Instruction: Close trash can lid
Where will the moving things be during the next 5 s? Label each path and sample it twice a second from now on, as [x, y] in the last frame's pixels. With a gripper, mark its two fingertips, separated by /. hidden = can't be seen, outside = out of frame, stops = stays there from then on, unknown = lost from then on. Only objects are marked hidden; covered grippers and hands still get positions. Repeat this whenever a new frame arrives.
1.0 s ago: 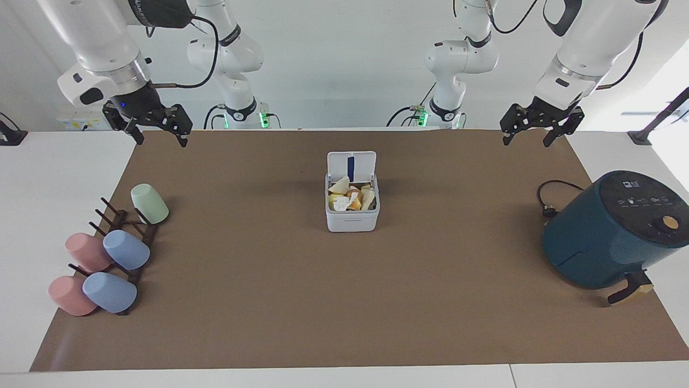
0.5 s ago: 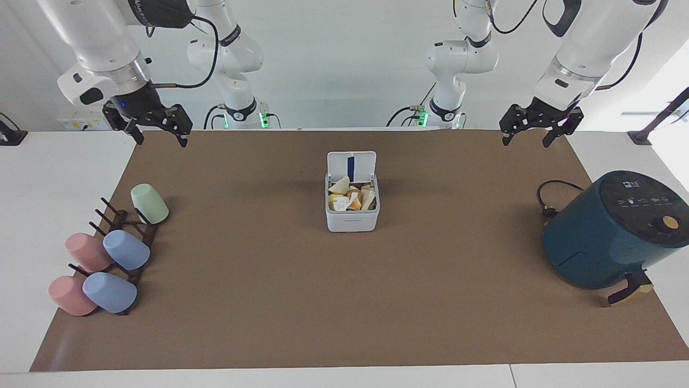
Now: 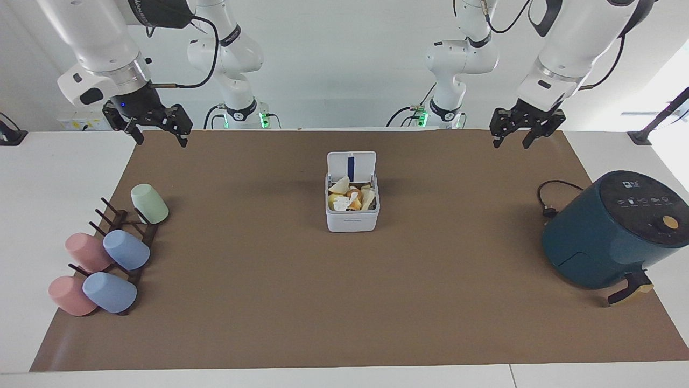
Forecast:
white trash can lid: [351, 166] [351, 166] [351, 166] [351, 166] [351, 169] [351, 177] [352, 185] [352, 191] stops
robot's left gripper: [496, 145]/[524, 145] [413, 135]/[413, 135] [357, 141]/[357, 141] [353, 150]/[353, 150] [355, 160]/[355, 160] [356, 179]/[356, 179] [358, 192]/[358, 192] [357, 203]/[357, 203] [356, 206]/[356, 206] [355, 206]/[356, 206] [384, 194]/[384, 194]

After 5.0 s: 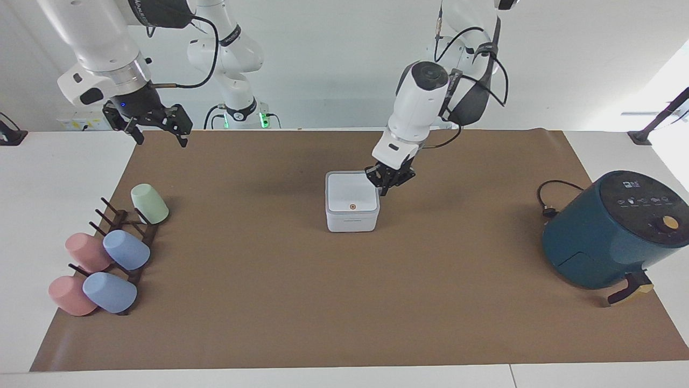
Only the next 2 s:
robot's left gripper: [380, 196]/[380, 196] [455, 167]/[464, 167] [511, 141]/[546, 143] [512, 127]/[547, 129] [504, 132]/[540, 134]

